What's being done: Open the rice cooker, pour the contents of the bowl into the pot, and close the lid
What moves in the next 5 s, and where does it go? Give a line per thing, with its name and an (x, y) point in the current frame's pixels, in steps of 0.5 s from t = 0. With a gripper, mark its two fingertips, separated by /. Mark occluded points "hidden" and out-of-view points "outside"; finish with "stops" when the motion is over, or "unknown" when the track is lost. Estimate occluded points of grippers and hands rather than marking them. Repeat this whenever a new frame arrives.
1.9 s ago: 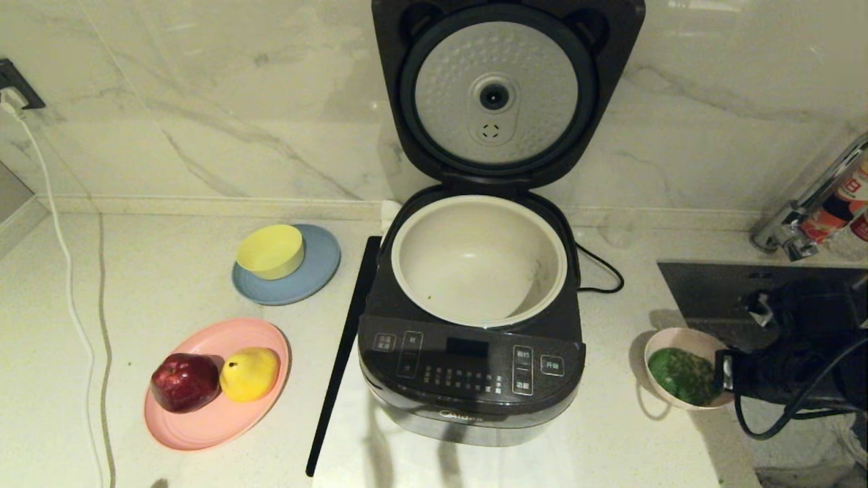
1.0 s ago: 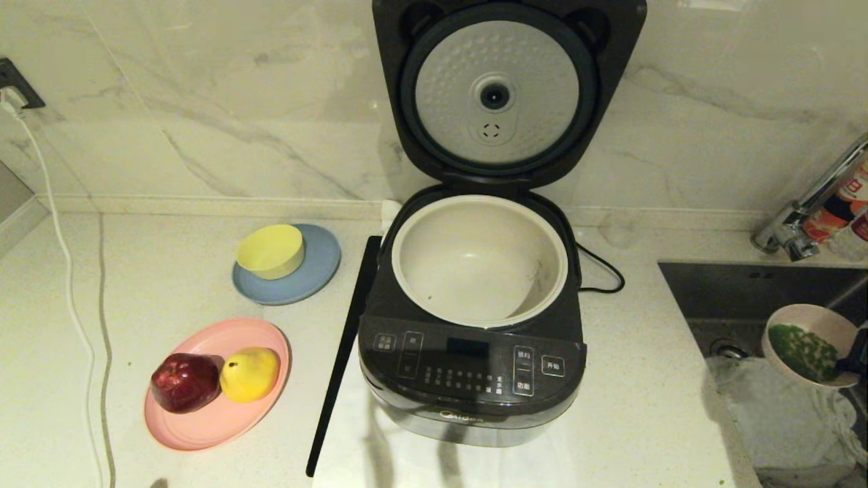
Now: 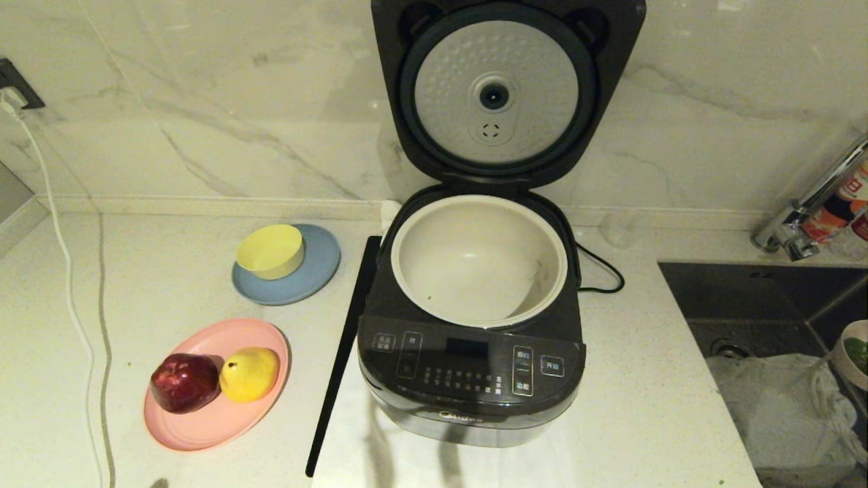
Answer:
pink bowl: (867, 358) (867, 346) (864, 342) (845, 335) (818, 323) (782, 308) (736, 295) (697, 280) (664, 262) (632, 244) (605, 247)
black robot gripper: outside outside outside outside outside (805, 325)/(813, 331) (757, 309)/(766, 316) (717, 292)/(726, 299) (687, 269)/(696, 277) (657, 246)/(665, 255) (630, 249)/(639, 258)

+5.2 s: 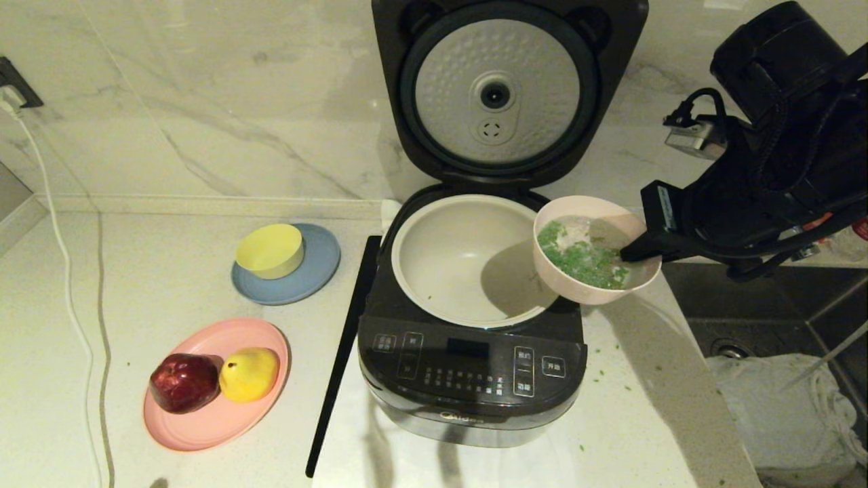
pink bowl: (595, 251) (569, 249) (534, 263) (509, 270) (491, 273) (491, 265) (492, 255) (492, 246) (488, 231) (486, 206) (486, 210)
black robot gripper: (620, 253)/(629, 262) (593, 255)/(603, 262) (559, 263)/(569, 270) (535, 273)/(544, 279) (517, 278)/(526, 284) (512, 270)/(521, 275) (508, 261)/(517, 266) (504, 253)/(513, 258) (500, 244)/(509, 248) (498, 226)/(507, 230) (498, 231)/(508, 235)

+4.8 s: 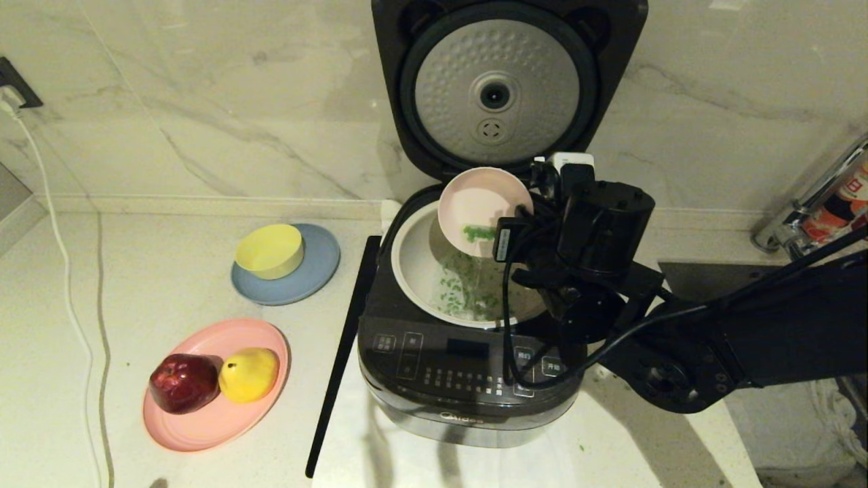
pink bowl: (486, 211) (486, 208) (486, 206) (486, 209) (497, 204) (526, 200) (611, 211) (749, 239) (836, 264) (867, 286) (867, 316)
black robot gripper: (498, 232)/(507, 236) (499, 229)/(508, 233) (498, 228)/(507, 232) (498, 230)/(507, 234) (514, 224)/(523, 229) (550, 219)/(559, 225) (633, 232)/(643, 240) (767, 266)/(778, 274) outside outside outside

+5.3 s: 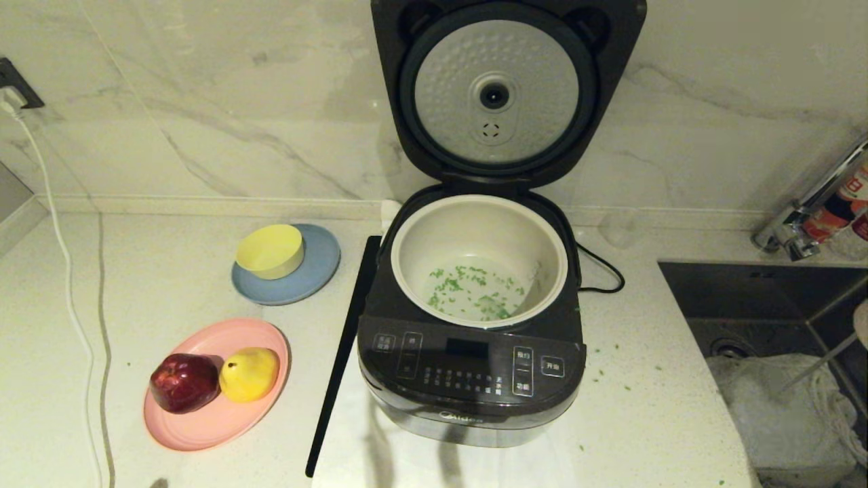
pink bowl: (867, 335) hidden (867, 363) (867, 360) (867, 352) (867, 344) (863, 341) (843, 332) (812, 309) (777, 290) (729, 277)
black robot gripper: outside outside outside outside outside outside outside outside (829, 335)/(838, 342) (793, 314)/(802, 321) (750, 298)/(759, 305)

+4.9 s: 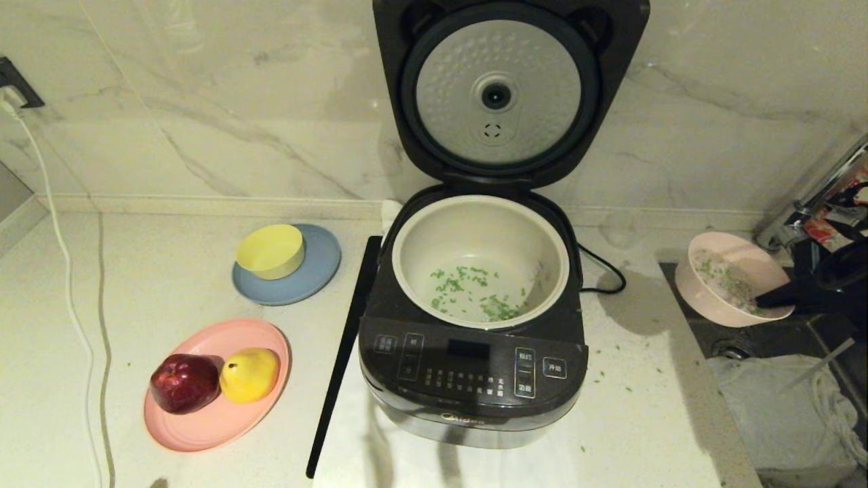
pink bowl: (734, 279) (717, 269) (690, 266) (667, 262) (639, 264) (607, 264) (568, 264) (530, 262) (499, 272) (478, 275) (474, 267)
black robot gripper: (755, 301)/(765, 308) (734, 291)/(743, 299) (708, 283)/(717, 292) (686, 278)/(696, 286) (659, 277)/(669, 285) (627, 277)/(637, 285) (591, 272)/(601, 279) (555, 269)/(565, 276) (523, 279)/(533, 285) (504, 283)/(513, 287) (496, 269)/(505, 274)

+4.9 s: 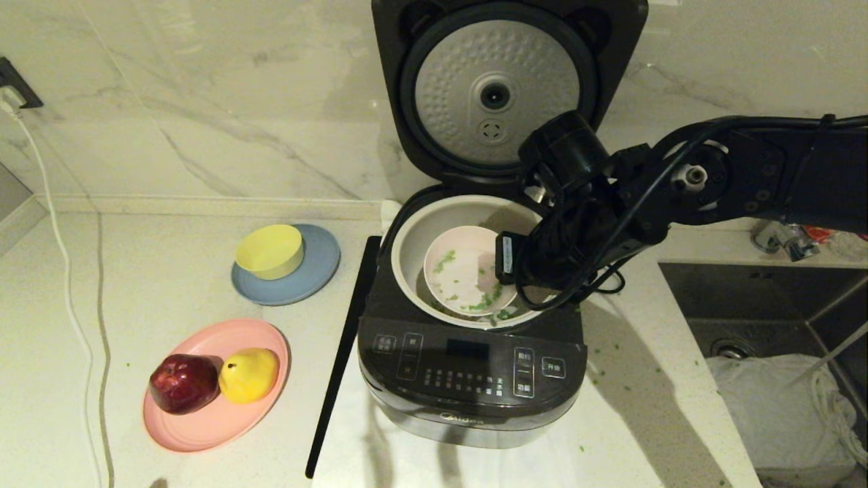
pink bowl: (472, 271) (485, 242) (486, 233) (488, 217) (491, 206) (494, 196) (496, 187) (540, 196) (599, 211) (661, 229) (739, 272)
black robot gripper: (495, 272)/(505, 278) (499, 247)/(508, 253) (497, 244)/(506, 249) (500, 232)/(509, 236) (503, 225)/(512, 229) (505, 217)/(514, 221) (507, 208)/(516, 212) (553, 213)/(563, 219) (616, 224)/(627, 230) (682, 238)/(693, 246) (759, 286)/(770, 293)

